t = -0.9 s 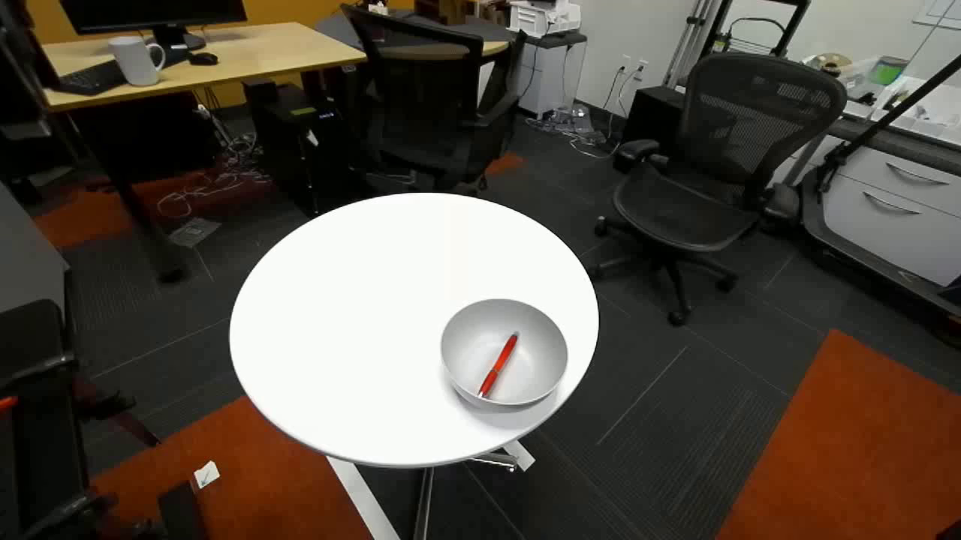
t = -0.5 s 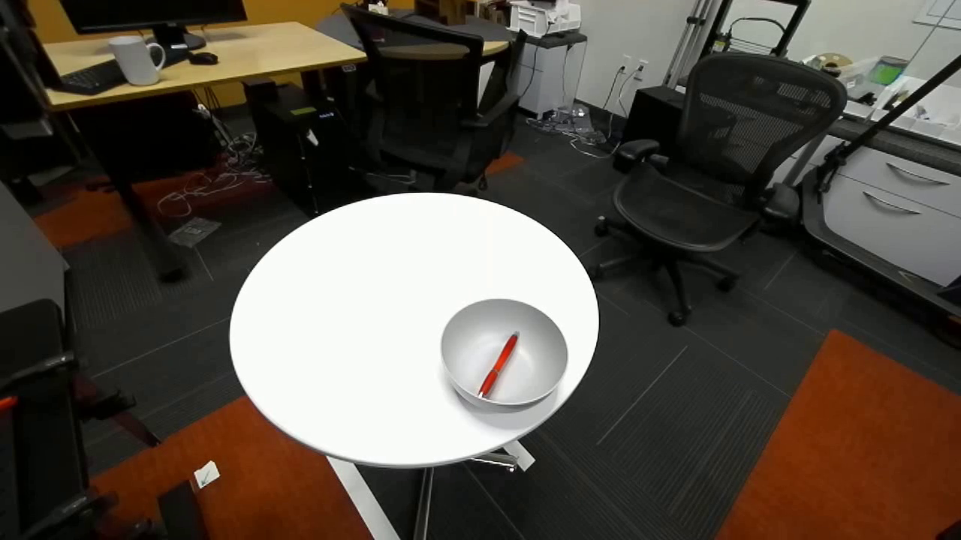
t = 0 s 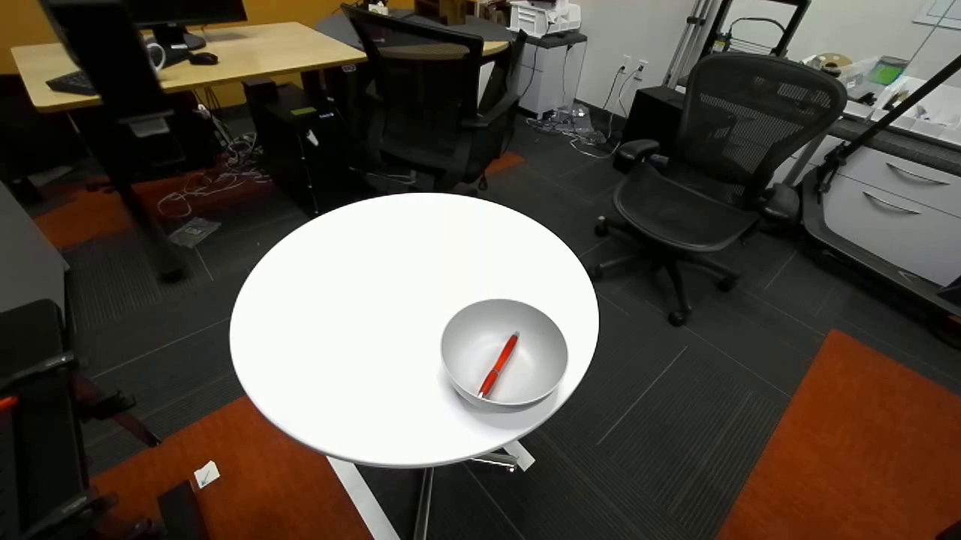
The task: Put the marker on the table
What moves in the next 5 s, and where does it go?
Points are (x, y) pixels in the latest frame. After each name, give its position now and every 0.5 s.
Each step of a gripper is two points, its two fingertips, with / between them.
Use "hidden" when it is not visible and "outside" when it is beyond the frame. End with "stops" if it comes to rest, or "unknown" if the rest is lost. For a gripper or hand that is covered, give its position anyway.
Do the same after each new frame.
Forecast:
gripper: (170, 155)/(133, 94) (345, 199)/(290, 152) (408, 228)/(353, 184) (430, 235)/(371, 195) (479, 291)/(415, 259) (514, 318)/(454, 287) (537, 346)/(479, 314) (538, 345)/(480, 313) (547, 342)/(489, 317) (535, 355)/(479, 330) (535, 370)/(480, 344)

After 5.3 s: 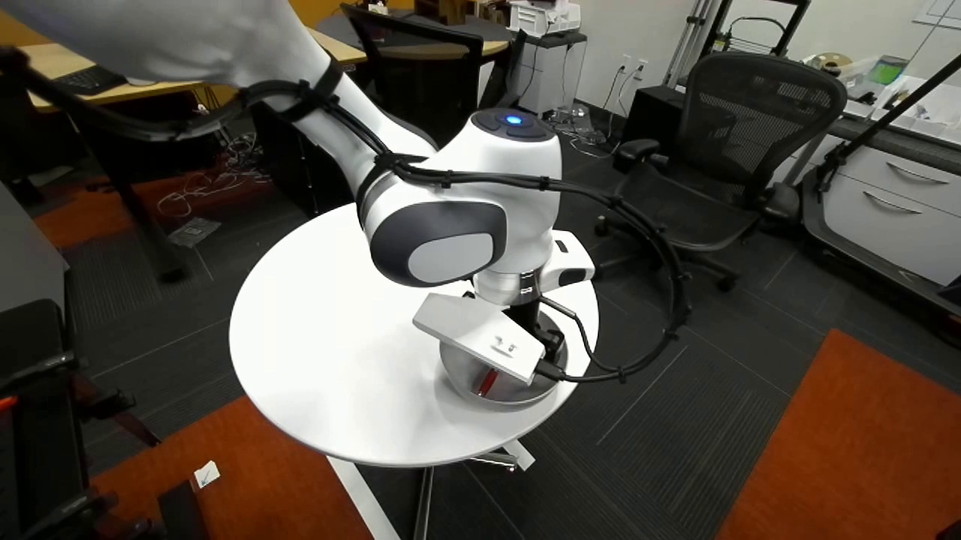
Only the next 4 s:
red marker pen: (499, 365) (504, 367) (506, 361) (496, 325) (455, 279) (410, 245) (383, 262) (373, 291) (372, 291)
gripper: (531, 376)/(484, 354) (519, 372)/(503, 364) (521, 361)/(513, 357) (519, 322)/(510, 319) (484, 272)/(476, 270) (423, 237)/(415, 235) (397, 260)/(390, 259) (387, 285)/(375, 282) (411, 269)/(373, 261)

